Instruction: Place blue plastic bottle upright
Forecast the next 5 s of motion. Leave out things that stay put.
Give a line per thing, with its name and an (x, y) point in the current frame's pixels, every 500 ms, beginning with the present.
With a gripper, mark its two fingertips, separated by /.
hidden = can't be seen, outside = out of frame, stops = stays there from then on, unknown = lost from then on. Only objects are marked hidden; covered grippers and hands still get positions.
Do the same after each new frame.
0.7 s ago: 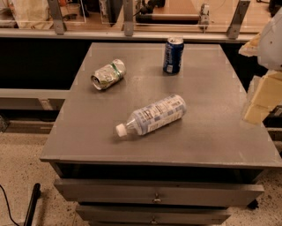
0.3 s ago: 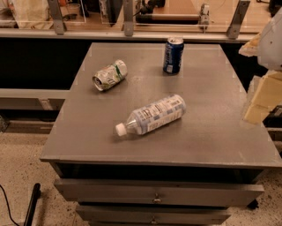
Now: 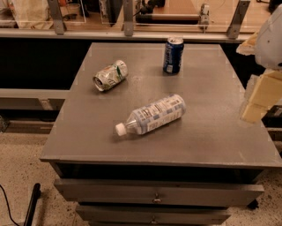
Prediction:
clear plastic bottle with blue label: (154, 116) (154, 116) (154, 116) (154, 116) (154, 116) (154, 116) (154, 116) (155, 113) (158, 104) (160, 92) (160, 77)
robot gripper: (244, 123)/(238, 50) (215, 119)/(200, 48) (190, 121)/(169, 57) (169, 126)/(141, 71) (159, 137)/(131, 85) (155, 147)/(131, 97) (152, 143)/(135, 107) (149, 133)/(141, 109) (151, 121)/(143, 96) (152, 105)/(145, 79) (151, 88)/(147, 63)

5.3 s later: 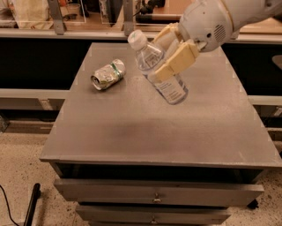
clear plastic bottle with blue label: (160, 70) (161, 69) (166, 73) (173, 80) (183, 86) (190, 87) (196, 89) (197, 89) (199, 87) (202, 88) (202, 88)
robot gripper: (151, 79)/(149, 54) (154, 74)/(155, 51) (159, 76)/(161, 55) (165, 81)/(168, 62) (175, 87)/(178, 69) (181, 91)/(184, 72) (186, 95)/(189, 75) (193, 100)/(194, 75) (206, 114)/(204, 73) (208, 113)/(208, 70) (220, 110)/(226, 62)

